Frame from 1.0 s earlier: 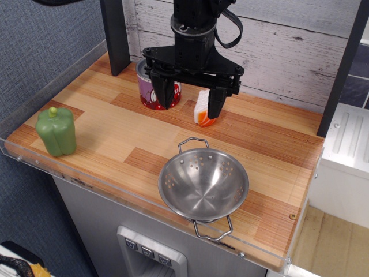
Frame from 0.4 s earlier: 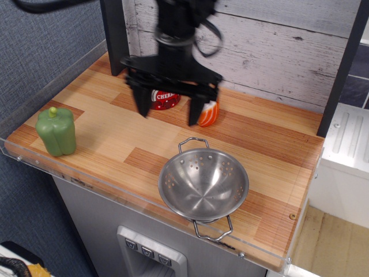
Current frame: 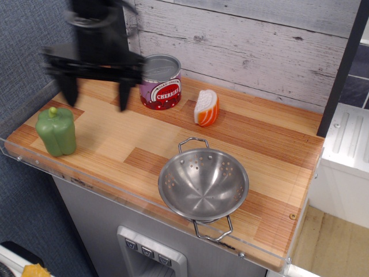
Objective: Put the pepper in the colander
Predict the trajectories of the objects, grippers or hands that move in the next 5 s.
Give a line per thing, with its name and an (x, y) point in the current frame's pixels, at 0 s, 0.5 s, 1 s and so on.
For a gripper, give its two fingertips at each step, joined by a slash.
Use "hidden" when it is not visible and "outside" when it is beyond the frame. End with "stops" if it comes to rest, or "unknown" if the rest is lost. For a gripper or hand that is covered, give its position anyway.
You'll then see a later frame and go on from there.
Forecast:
green bell pepper: (56, 132) (56, 132) (56, 132) (56, 131) (54, 131) (74, 122) (125, 114) (176, 140) (202, 167) (209, 173) (212, 176)
black robot gripper: (72, 106)/(123, 111) (49, 111)/(98, 113) (27, 117)/(73, 116) (38, 119)/(64, 119) (44, 119)/(55, 119) (61, 108)/(70, 108) (114, 101)/(123, 103) (167, 125)/(175, 128) (193, 151)/(202, 155) (199, 158)/(209, 162) (196, 157)/(220, 167)

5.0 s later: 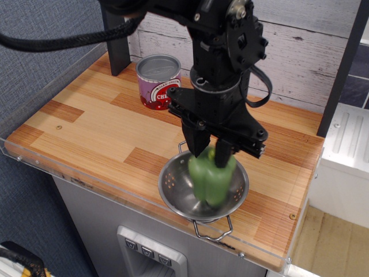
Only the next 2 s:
green bell pepper: (212, 176) (208, 186) (198, 181) (202, 180) (203, 179)
black robot gripper: (196, 157)/(220, 167) (177, 144)/(221, 165) (164, 131)/(211, 151) (169, 107)/(213, 122) (202, 66)/(244, 82)

